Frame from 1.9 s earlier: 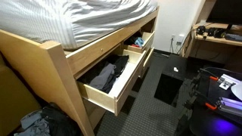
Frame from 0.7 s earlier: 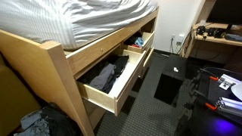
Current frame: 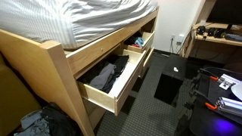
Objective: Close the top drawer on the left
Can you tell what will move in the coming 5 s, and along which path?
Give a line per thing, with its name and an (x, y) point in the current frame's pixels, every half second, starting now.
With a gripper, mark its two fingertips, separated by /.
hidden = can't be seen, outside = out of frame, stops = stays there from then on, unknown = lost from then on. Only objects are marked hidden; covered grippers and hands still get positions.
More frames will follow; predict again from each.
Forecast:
gripper: outside outside outside/(224, 27) outside/(219, 22) (208, 23)/(190, 18) (211, 32)/(193, 29) (208, 40)/(189, 39) (189, 51)/(173, 52) (181, 54)/(167, 54) (190, 59)/(175, 60) (189, 61)/(176, 62)

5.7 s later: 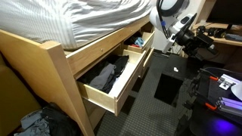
gripper: (215, 54)/(202, 60) (222, 55)/(212, 61) (219, 67)/(215, 69) (216, 71)/(213, 72) (194, 74)/(191, 72) (177, 75)/(176, 71) (171, 64)/(171, 62) (169, 62)/(170, 61) (152, 54)/(156, 53) (152, 57)/(157, 56) (150, 66)/(156, 65)

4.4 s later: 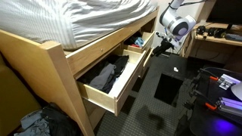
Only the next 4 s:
wooden drawer with dark clothes: (112, 78) (112, 78) (112, 78) (110, 77) (104, 75) (101, 74) (100, 73) (96, 72) (94, 71)
gripper: (152, 57)/(157, 56) (151, 64)/(156, 63) (150, 66)/(155, 64) (141, 60)/(146, 59) (132, 57)/(137, 57) (131, 56)/(136, 56) (127, 59)/(132, 59) (122, 62)/(127, 60) (115, 52)/(120, 51)

